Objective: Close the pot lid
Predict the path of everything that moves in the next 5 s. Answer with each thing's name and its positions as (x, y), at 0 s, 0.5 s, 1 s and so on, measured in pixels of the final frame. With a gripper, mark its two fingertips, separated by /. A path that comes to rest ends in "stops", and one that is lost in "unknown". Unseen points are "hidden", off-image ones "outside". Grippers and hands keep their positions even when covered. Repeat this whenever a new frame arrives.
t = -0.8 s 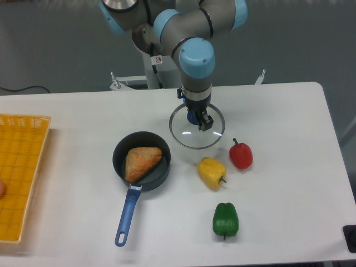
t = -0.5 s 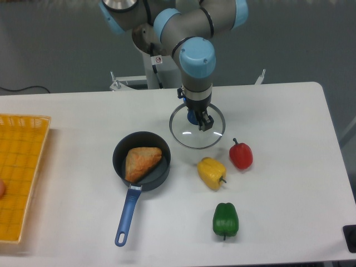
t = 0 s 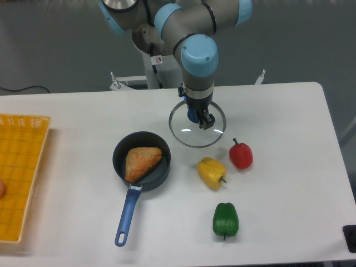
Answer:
glass lid with blue knob: (197, 123) (188, 128) (176, 134) (164, 140) (153, 144) (145, 148) (140, 152) (140, 153) stops
gripper: (202, 124)/(193, 111) (195, 128)/(186, 115) (181, 135)/(171, 122) (167, 143)/(158, 130) (157, 146)/(147, 133) (147, 149)/(137, 136) (143, 155)/(133, 142) (143, 155)/(133, 143) stops

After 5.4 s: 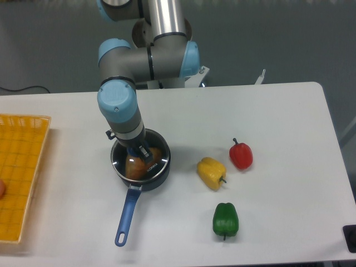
gripper: (143, 157)/(133, 145) (143, 157)/(134, 145) (143, 157)/(134, 145) (144, 158)/(134, 146) (144, 159)/(133, 145) (145, 159)/(134, 145) (145, 159)/(134, 145) (146, 161)/(132, 143) (147, 160)/(130, 139) (161, 151)/(142, 130) (192, 141)/(174, 118)

